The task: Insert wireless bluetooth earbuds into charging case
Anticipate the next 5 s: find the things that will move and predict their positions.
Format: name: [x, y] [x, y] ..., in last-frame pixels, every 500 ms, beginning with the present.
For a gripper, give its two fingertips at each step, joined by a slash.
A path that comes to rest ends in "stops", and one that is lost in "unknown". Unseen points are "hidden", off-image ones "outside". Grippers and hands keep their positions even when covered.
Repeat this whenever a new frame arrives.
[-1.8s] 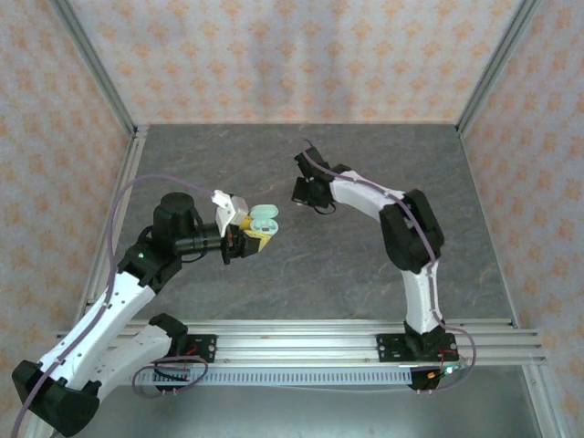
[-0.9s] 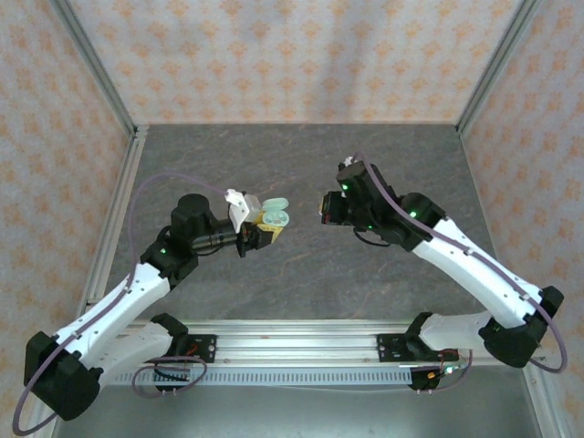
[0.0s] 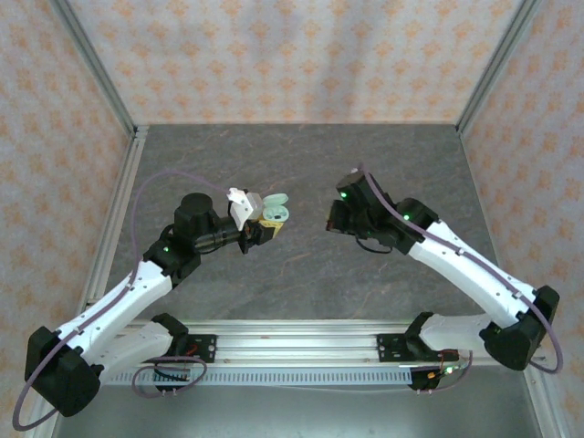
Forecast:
mint green charging case: [275, 209] [271, 210] [269, 213] [268, 213] [266, 213] [264, 215] [264, 215] [266, 213] stops
mint green earbud: hidden [337, 255] [329, 262] [327, 261] [325, 260] [325, 260] [318, 255] [301, 240] [284, 225] [272, 217] [262, 214]
robot's left gripper: [275, 211]/[281, 221] [270, 211]/[276, 221] [269, 214]/[274, 224] [268, 214]/[274, 224] [266, 215]/[271, 225] [263, 218]/[269, 228] [262, 217]/[268, 227] [262, 217]/[268, 227] [268, 211]/[273, 221] stops
robot's right gripper: [331, 218]/[331, 218] [337, 255]/[337, 255] [328, 256]/[336, 257] [327, 254]/[334, 255] [317, 255]/[326, 255] [318, 258]/[327, 258] [321, 260]/[326, 260] [323, 253]/[324, 253] [301, 213]/[302, 214] [278, 212]/[278, 212] [267, 214]/[267, 214]

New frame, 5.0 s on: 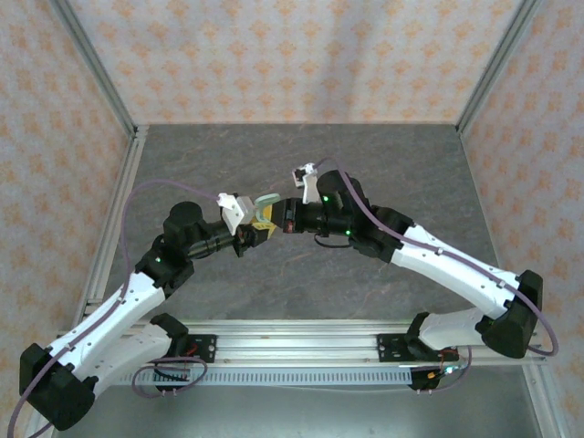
mint green charging case: [268, 210] [268, 210] [267, 210] [267, 210] [267, 210] [267, 210] [267, 210] [269, 210] [273, 205] [277, 196] [279, 193]
mint green earbud: [262, 214] hidden hidden hidden hidden hidden [262, 215] [265, 215] [269, 210] [272, 202] [274, 198]
robot's left gripper: [269, 211]/[275, 221] [268, 211]/[274, 221] [268, 211]/[274, 221] [268, 211]/[274, 221] [268, 211]/[274, 221] [268, 211]/[274, 221] [267, 211]/[273, 221] [269, 211]/[274, 221] [275, 206]/[280, 216] [276, 200]/[282, 210] [279, 195]/[285, 204]
robot's right gripper: [267, 214]/[267, 214] [264, 213]/[264, 213] [262, 211]/[262, 211] [261, 213]/[263, 212] [263, 212]/[269, 210] [260, 212]/[267, 210] [266, 209]/[273, 206] [333, 175]/[347, 174] [370, 197]/[380, 202] [366, 202]/[373, 207] [360, 183]/[367, 189]

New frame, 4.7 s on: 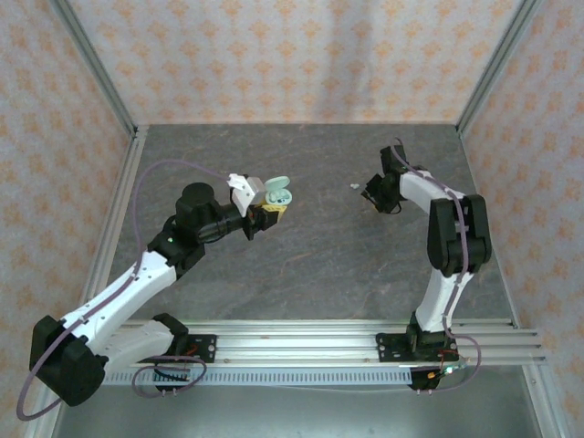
mint green charging case: [278, 193] [279, 193] [279, 193] [275, 190] [271, 191] [266, 193] [264, 197] [262, 202] stops
mint green earbud: [274, 198] [275, 198] [275, 198] [271, 195] [267, 197] [263, 199] [261, 203] [258, 207] stops
mint green earbud: [355, 186] [355, 186] [355, 186] [352, 185] [348, 193] [344, 202] [334, 230] [323, 259] stops
robot's left gripper: [278, 195]/[284, 204] [279, 194]/[286, 204] [279, 194]/[285, 203] [275, 191]/[282, 201] [271, 192]/[278, 201] [267, 195]/[274, 205] [266, 201]/[273, 211] [262, 204]/[268, 214] stops
robot's right gripper: [364, 198]/[371, 204] [358, 178]/[366, 184] [349, 184]/[357, 190] [348, 182]/[355, 187] [349, 183]/[353, 185] [342, 202]/[346, 203] [319, 255]/[323, 256] [320, 256]/[329, 257] [326, 252]/[336, 254] [324, 249]/[333, 251] [320, 254]/[328, 256]

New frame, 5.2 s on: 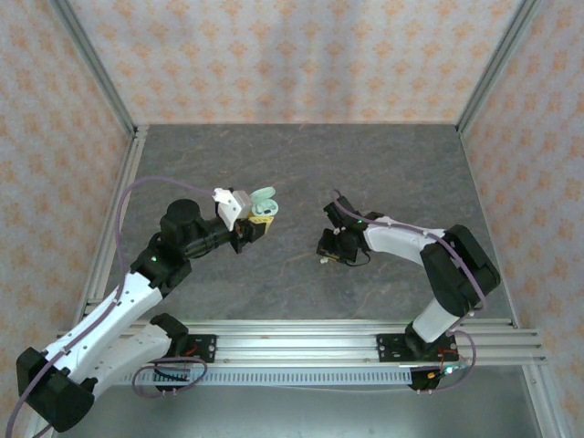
robot's right gripper: [320, 255]/[328, 256] [320, 256]/[329, 258] [321, 256]/[328, 258] [322, 259]/[328, 260] [328, 248]/[329, 248] [335, 204]/[336, 204] [296, 197]/[297, 196] [283, 204]/[283, 204] [280, 205]/[280, 205] [276, 203]/[278, 202] [272, 208]/[278, 204]

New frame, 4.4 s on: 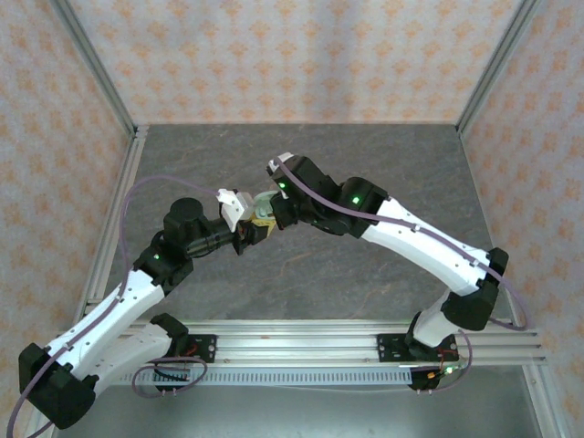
mint green charging case: [266, 207] [266, 207] [266, 207] [266, 207] [266, 207] [262, 206] [247, 212] [234, 219] [233, 220] [233, 220] [241, 216]
mint green earbud: [262, 212] [262, 212] [261, 212] [261, 212] [261, 211] [257, 212] [244, 219] [231, 225] [230, 226] [230, 226] [237, 222]
mint green earbud: hidden hidden hidden [286, 232] [296, 272] [294, 278] [294, 278] [294, 278] [293, 279] [292, 280] hidden
robot's left gripper: [268, 209]/[274, 219] [268, 209]/[274, 219] [268, 209]/[274, 219] [268, 209]/[274, 219] [267, 209]/[273, 218] [264, 208]/[270, 218] [246, 214]/[254, 224] [234, 221]/[242, 231] stops
robot's right gripper: [277, 203]/[278, 202] [273, 207]/[279, 202] [270, 210]/[278, 204] [267, 214]/[277, 207] [275, 212]/[286, 207] [307, 219]/[317, 217] [305, 266]/[311, 263] [286, 277]/[292, 274] [287, 280]/[294, 275] [290, 279]/[294, 275] [292, 271]/[295, 269]

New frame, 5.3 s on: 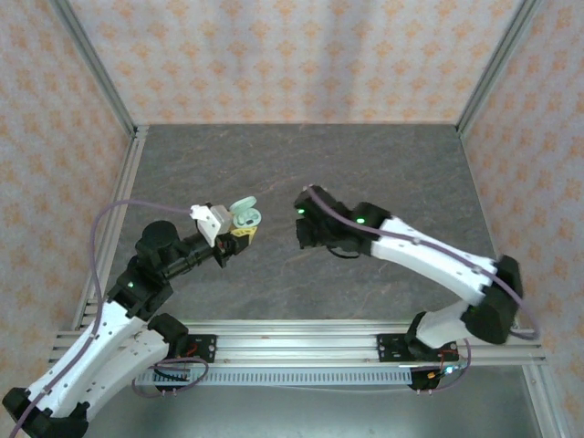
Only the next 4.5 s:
mint green charging case: [245, 214] [256, 212] [259, 213] [259, 214] stops
mint green earbud: [242, 220] [253, 218] [255, 219] stops
robot's left gripper: [245, 216]/[253, 225] [258, 213]/[264, 223] [261, 214]/[267, 225] [262, 216]/[268, 226] stops
robot's right gripper: [301, 233]/[305, 232] [298, 209]/[302, 207] [266, 213]/[269, 211] [264, 216]/[267, 215] [267, 215]/[270, 213] [266, 216]/[270, 214] [265, 217]/[271, 212] [268, 213]/[276, 208] [279, 187]/[293, 180] [267, 201]/[281, 194]

